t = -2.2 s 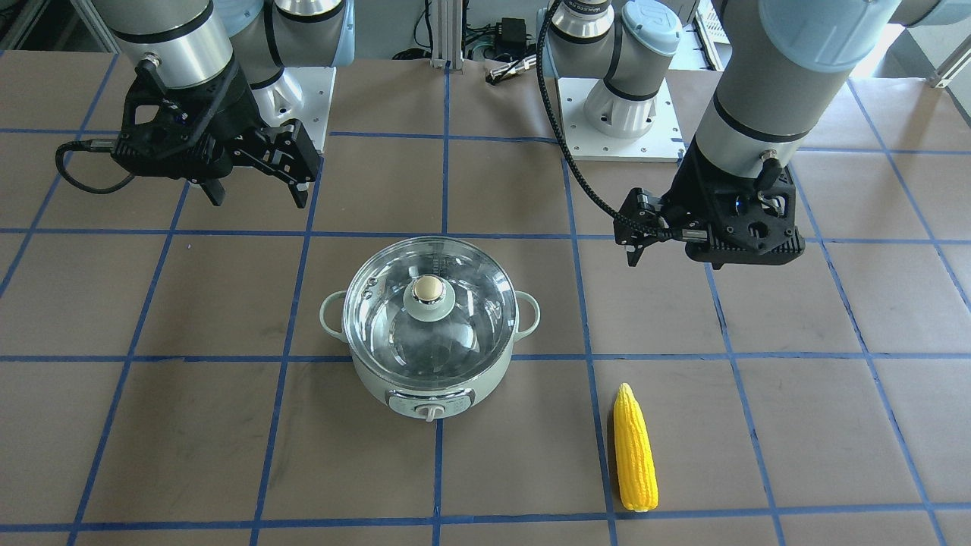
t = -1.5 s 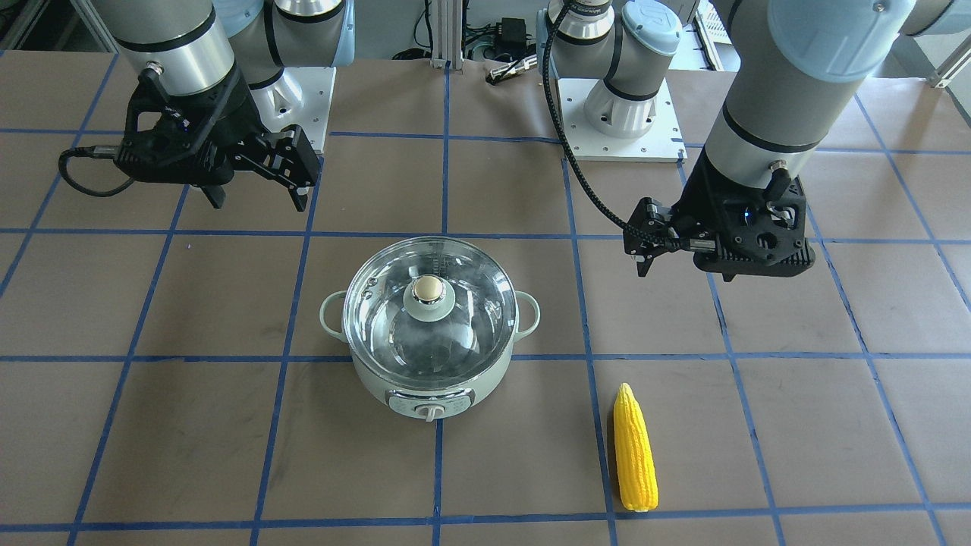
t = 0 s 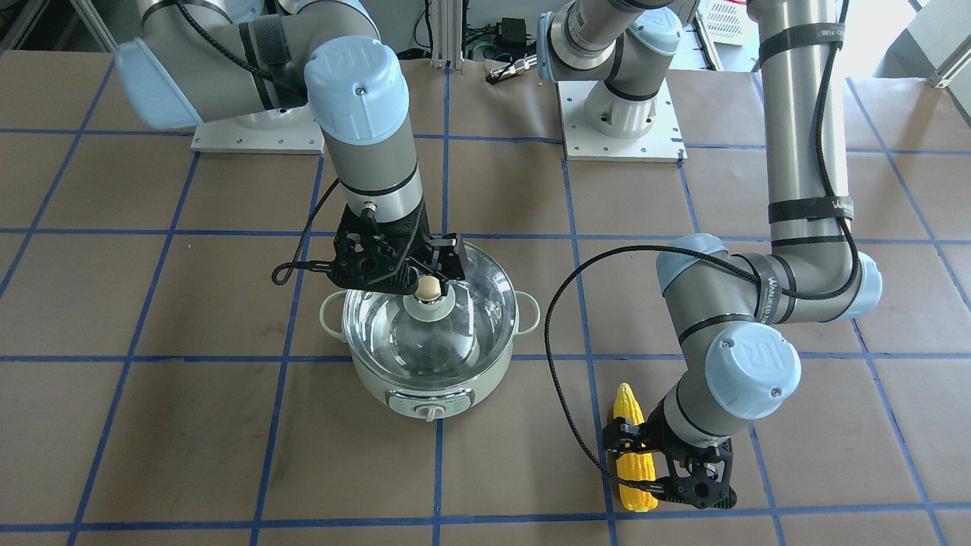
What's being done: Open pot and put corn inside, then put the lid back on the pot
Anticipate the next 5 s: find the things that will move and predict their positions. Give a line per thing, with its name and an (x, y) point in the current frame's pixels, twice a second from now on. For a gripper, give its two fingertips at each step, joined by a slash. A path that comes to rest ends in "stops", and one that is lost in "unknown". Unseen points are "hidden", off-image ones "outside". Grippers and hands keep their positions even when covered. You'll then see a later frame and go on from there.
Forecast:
glass pot lid with knob: (429, 308) (429, 308) (429, 308) (429, 308) (429, 308) (429, 308) (401, 311) (354, 317) (291, 314) (219, 306) (197, 303)
yellow corn cob: (634, 449) (634, 449) (634, 448) (635, 444) (652, 411) (666, 377) (640, 347) (611, 323) (546, 311) (459, 308) (421, 315)
robot's left gripper: (680, 466)/(619, 459) (665, 473)/(606, 467) (649, 483)/(605, 478) (646, 482)/(617, 480) (660, 456)/(630, 455) (680, 411)/(655, 413) (660, 372)/(634, 373) (642, 351)/(615, 352) (549, 328)/(523, 331) (462, 313)/(437, 314) (425, 333)/(401, 333)
robot's right gripper: (440, 291)/(375, 284) (453, 295)/(391, 287) (451, 297)/(398, 290) (448, 299)/(403, 293) (447, 300)/(406, 295) (444, 300)/(410, 296) (445, 300)/(410, 296) (403, 304)/(365, 298) (255, 294)/(214, 291) (205, 287)/(163, 286) (206, 285)/(164, 284)

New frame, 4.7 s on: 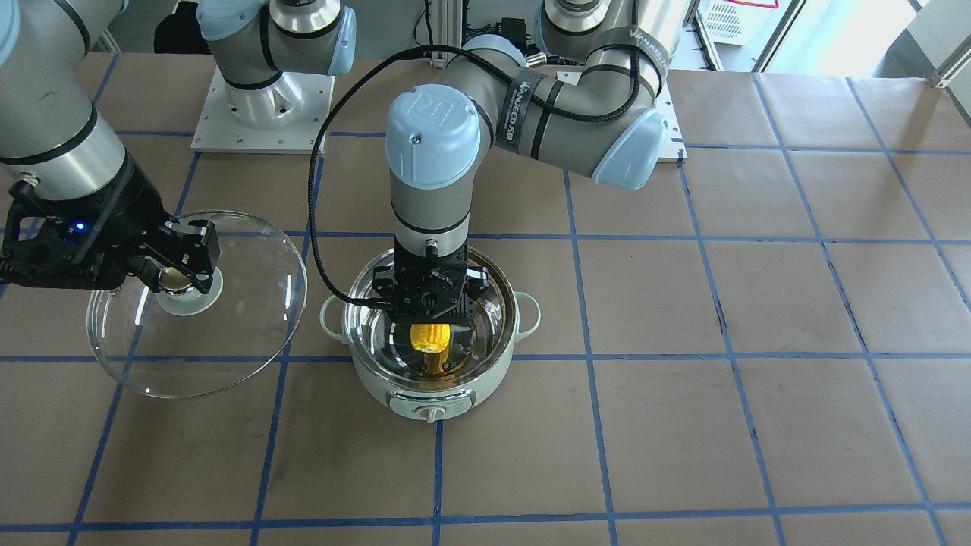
glass pot lid with knob: (196, 303) (198, 303) (202, 300) (239, 296) (319, 304) (402, 314) (415, 311) (424, 310) stops
yellow corn cob: (431, 306) (421, 319) (423, 331) stops
robot's left gripper: (442, 321)/(418, 321) (424, 335)/(401, 335) (443, 329)/(390, 328) (482, 312)/(416, 309) (600, 296)/(530, 297) (675, 270)/(603, 276) (678, 258)/(607, 264) stops
robot's right gripper: (205, 286)/(163, 285) (207, 285)/(165, 283) (210, 283)/(168, 281) (243, 279)/(202, 278) (316, 280)/(277, 278) (420, 298)/(383, 296) (433, 298)/(398, 296) (440, 297)/(405, 295) stops

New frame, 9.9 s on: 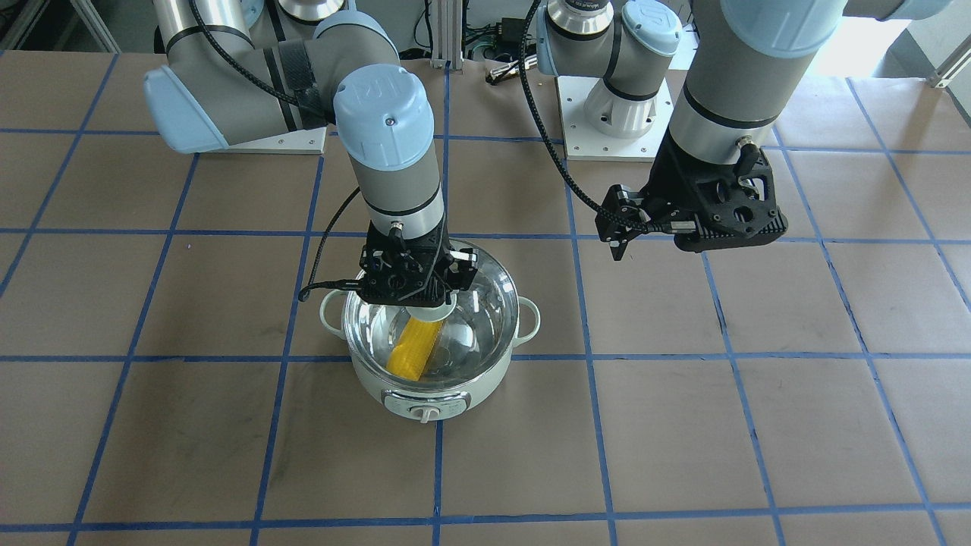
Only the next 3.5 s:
robot's right gripper: (447, 300)/(413, 298) (445, 300)/(411, 298) (445, 301)/(410, 298) (458, 296)/(394, 293) (434, 266)/(363, 265) (395, 242)/(318, 239) (278, 221)/(195, 216) (274, 200)/(193, 198)

